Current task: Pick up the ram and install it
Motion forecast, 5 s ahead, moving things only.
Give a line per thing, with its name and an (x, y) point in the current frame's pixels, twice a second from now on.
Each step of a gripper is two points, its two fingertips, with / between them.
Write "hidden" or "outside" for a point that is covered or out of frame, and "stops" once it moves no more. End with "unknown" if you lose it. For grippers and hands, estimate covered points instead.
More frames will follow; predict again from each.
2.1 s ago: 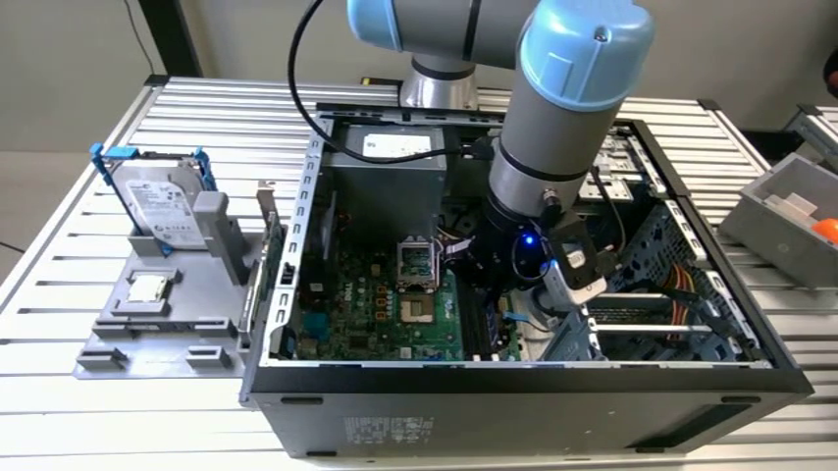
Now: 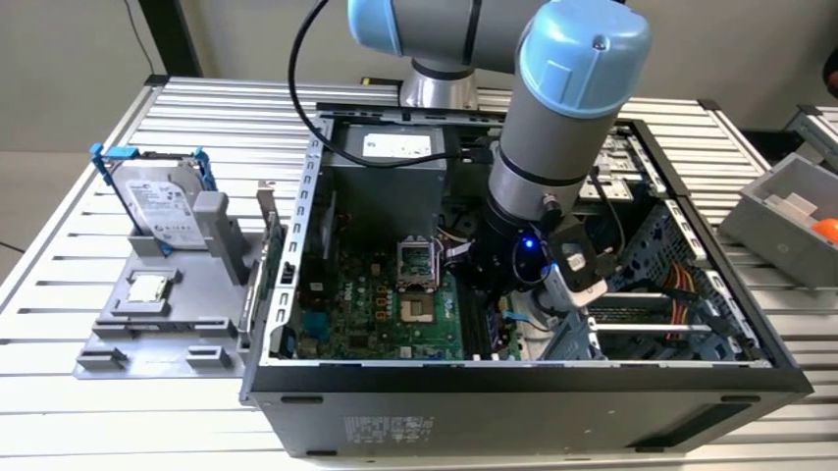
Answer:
gripper: (488, 302)/(488, 302) (488, 302)/(488, 302) (527, 294)/(456, 291) (530, 286)/(457, 284) (533, 281)/(459, 279) (493, 287)/(493, 287) stops

